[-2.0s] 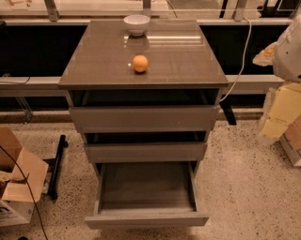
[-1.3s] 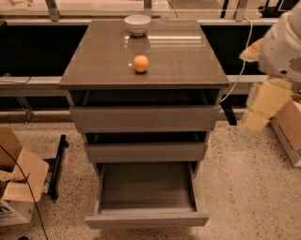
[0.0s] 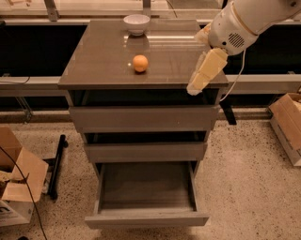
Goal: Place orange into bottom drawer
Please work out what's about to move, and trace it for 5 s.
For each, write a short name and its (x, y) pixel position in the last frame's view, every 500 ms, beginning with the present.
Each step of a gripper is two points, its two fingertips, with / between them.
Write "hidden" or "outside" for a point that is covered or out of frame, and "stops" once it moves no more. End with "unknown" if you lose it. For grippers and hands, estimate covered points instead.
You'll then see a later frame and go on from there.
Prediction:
robot gripper: (191, 91)/(196, 37) (175, 89)/(184, 40) (157, 80)/(169, 38) (149, 76)/(164, 39) (142, 73)/(159, 40) (138, 75)/(158, 45) (134, 74)/(157, 46) (134, 73)/(153, 53) (135, 69)/(147, 56) (135, 67)/(144, 55) (134, 67)/(142, 54)

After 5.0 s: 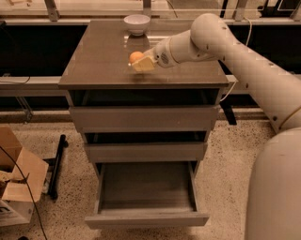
orange: (137, 60) (142, 72) (150, 93) (152, 109) (147, 126) (142, 142) (141, 157) (139, 161) (141, 167) (144, 174) (146, 179)
robot gripper: (134, 67)/(142, 54) (140, 81)/(148, 66) (148, 103)/(156, 87) (149, 118)/(157, 104) (144, 134)/(152, 120) (139, 149)/(147, 136) (139, 164)/(146, 152) (137, 167)/(144, 156) (139, 173)/(146, 163) (142, 180)/(149, 170) (143, 183)/(150, 175)

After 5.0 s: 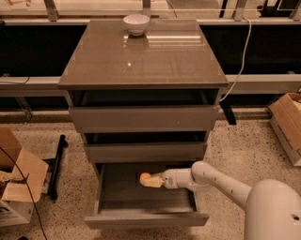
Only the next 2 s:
orange: (146, 179) (144, 180) (142, 183) (143, 187) (144, 189)
robot gripper: (143, 183)/(150, 175) (142, 184)/(149, 176) (140, 187)/(147, 180) (141, 191)/(149, 184) (142, 193)/(150, 186)

